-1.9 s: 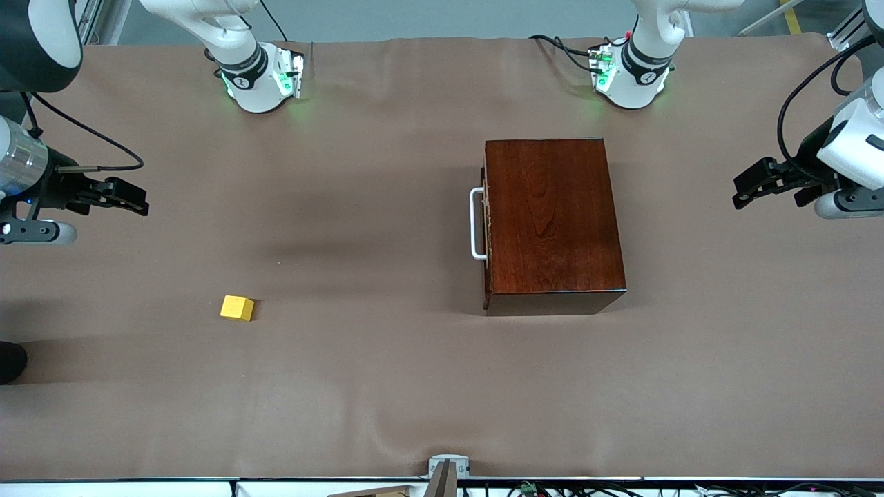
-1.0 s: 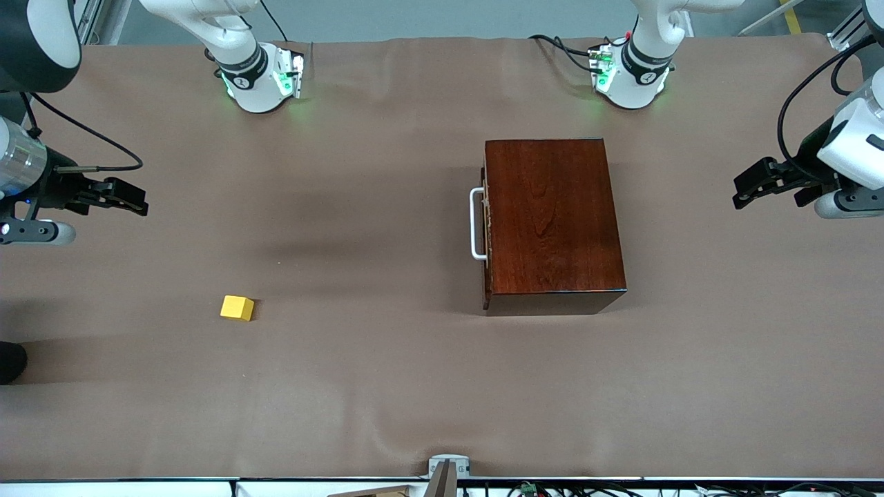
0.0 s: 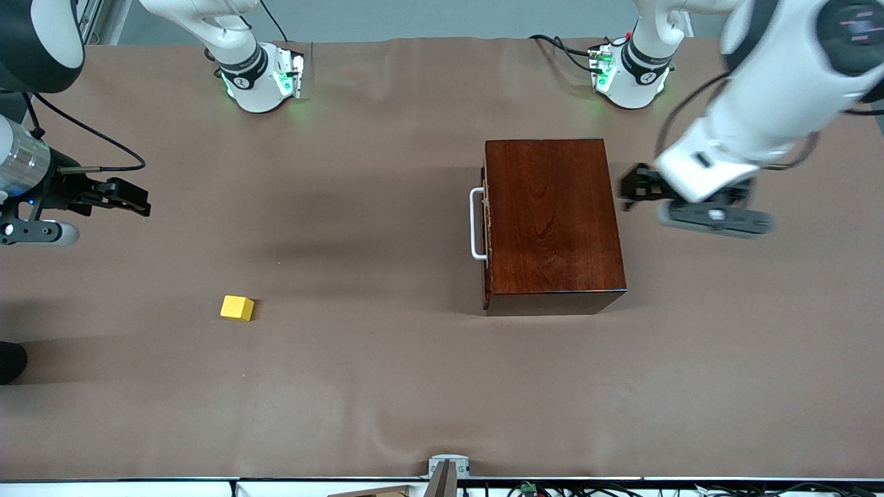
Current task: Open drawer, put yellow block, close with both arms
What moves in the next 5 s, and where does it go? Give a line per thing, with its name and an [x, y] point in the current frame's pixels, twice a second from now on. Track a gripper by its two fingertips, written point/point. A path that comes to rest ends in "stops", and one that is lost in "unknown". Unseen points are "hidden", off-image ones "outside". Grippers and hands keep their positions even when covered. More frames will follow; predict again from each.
wooden drawer with white handle: [533, 228] [533, 228] [533, 228] [533, 228] [533, 228] [533, 228] [533, 228] [531, 228] [519, 228] [514, 228] [500, 228]
robot's left gripper: [629, 208]/[684, 216] [495, 197]/[547, 198] [422, 190]/[467, 187] [422, 202]/[462, 198] [432, 216]/[470, 211] [437, 220]/[475, 215] [440, 222]/[476, 217] [436, 223]/[473, 218] [421, 230]/[458, 225] [415, 232]/[453, 227] [393, 229]/[432, 226]

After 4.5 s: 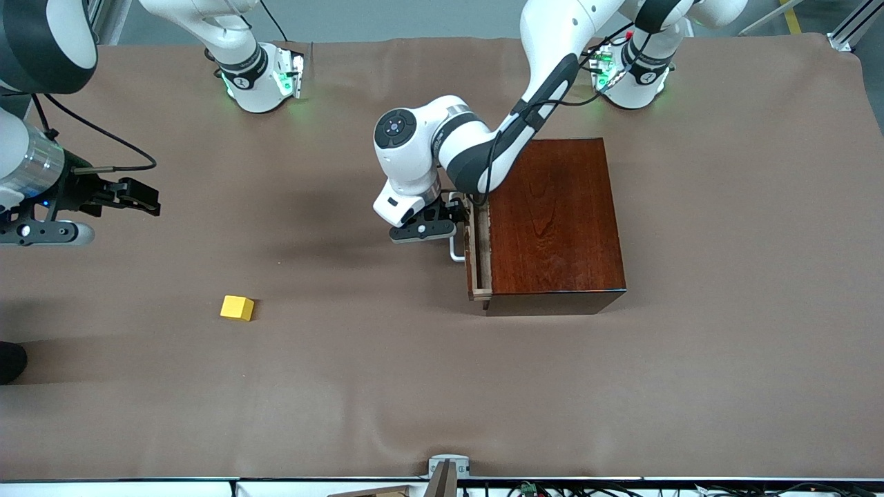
wooden drawer with white handle: [514, 228] [499, 228] [484, 228] [469, 228] stops
robot's left gripper: [415, 232]/[453, 227] [392, 229]/[430, 226] [380, 230]/[418, 229] [369, 226]/[408, 227] [365, 225]/[404, 227] [355, 223]/[396, 225] [423, 226]/[471, 216] [567, 207]/[623, 195] [676, 193]/[731, 182] [720, 181]/[777, 181] [723, 186]/[779, 186]
robot's right gripper: [103, 211]/[157, 210] [102, 212]/[156, 211] [102, 211]/[156, 210] [101, 211]/[154, 210] [121, 237]/[172, 236] [154, 273]/[202, 272] [162, 281]/[209, 278] [171, 293]/[216, 291] [175, 295]/[220, 292] [175, 295]/[220, 292] [192, 312]/[235, 311]

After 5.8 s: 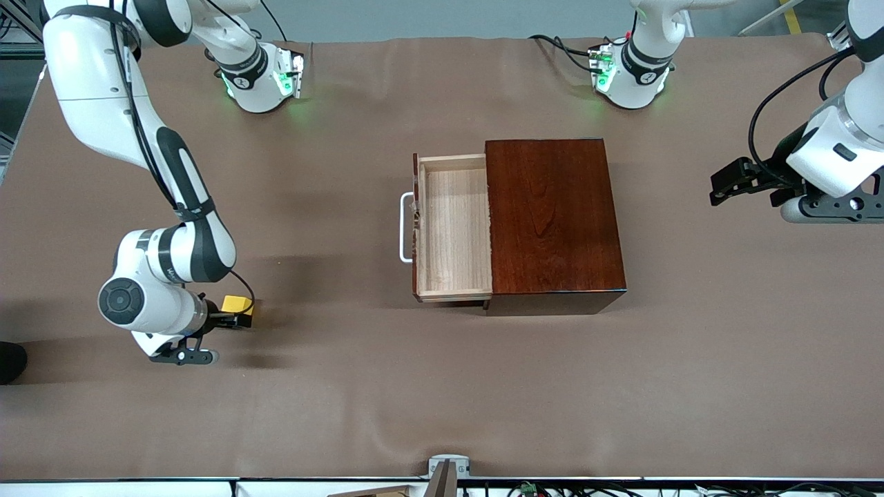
yellow block: [238, 308] [238, 308] [238, 309] [248, 320] [262, 324] [274, 320] [285, 313] [292, 310] [296, 310] [299, 309] [330, 301]
robot's right gripper: [207, 321]/[244, 323] [218, 310]/[250, 311] [225, 308]/[246, 309] [237, 323]/[259, 317] [250, 332]/[271, 320] [276, 324]/[297, 310] [276, 320]/[297, 305] [277, 319]/[298, 305] [279, 319]/[300, 305] [284, 318]/[304, 304] [315, 309]/[334, 292]

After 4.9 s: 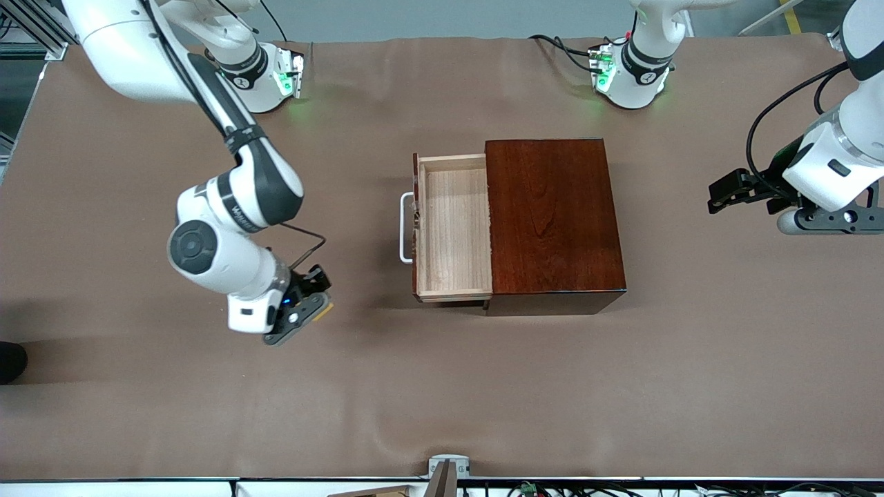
yellow block: [319, 305] [376, 283] [448, 231] [450, 227] [453, 224] stops
robot's left gripper: [713, 209]/[768, 209] [711, 211]/[766, 211] [711, 211]/[766, 211] [710, 213]/[764, 213] [703, 213]/[758, 214] [666, 207]/[720, 212] [592, 193]/[644, 207] [501, 150]/[541, 183] [408, 170]/[426, 212] [388, 194]/[390, 233] [401, 209]/[401, 245]
robot's right gripper: [304, 312]/[324, 296] [365, 292]/[377, 269] [445, 239]/[447, 215] [455, 234]/[454, 212] [453, 238]/[452, 202] [422, 238]/[431, 198] [257, 281]/[292, 244] [127, 273]/[180, 244] [73, 222]/[132, 213] [69, 189]/[126, 187] [59, 186]/[116, 187]

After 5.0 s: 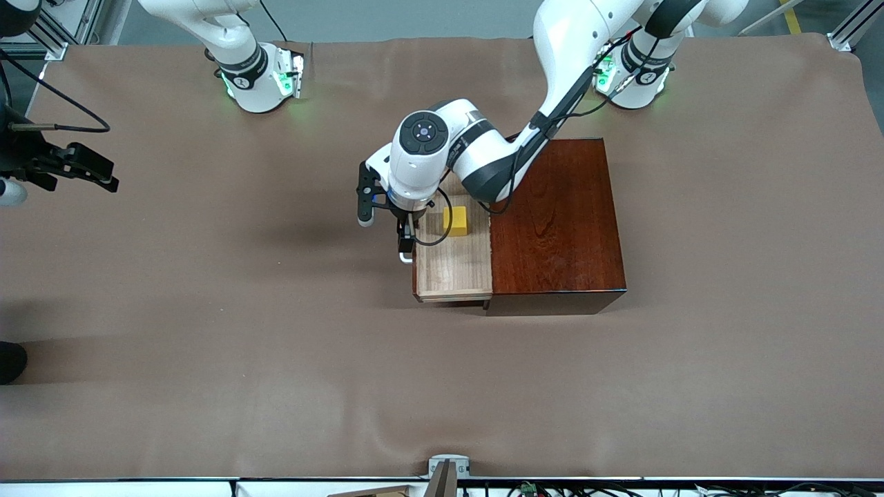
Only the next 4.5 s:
wooden drawer with white handle: [463, 228] [485, 228] [508, 228] [523, 228] [533, 228] stops
robot's left gripper: [402, 209]/[402, 245] [413, 206]/[413, 242] [451, 209]/[450, 246] [482, 212]/[483, 249] [484, 212]/[485, 249] [445, 201]/[473, 226] [532, 213]/[588, 211] [688, 212]/[746, 205] [742, 207]/[801, 202] [748, 205]/[807, 202]
robot's right gripper: [58, 186]/[115, 187] [53, 177]/[103, 180] [42, 190]/[92, 194] [34, 197]/[85, 202] [37, 206]/[87, 212] [41, 216]/[91, 223] [43, 211]/[93, 218] [38, 206]/[88, 212] [37, 197]/[88, 203] [34, 181]/[85, 187]

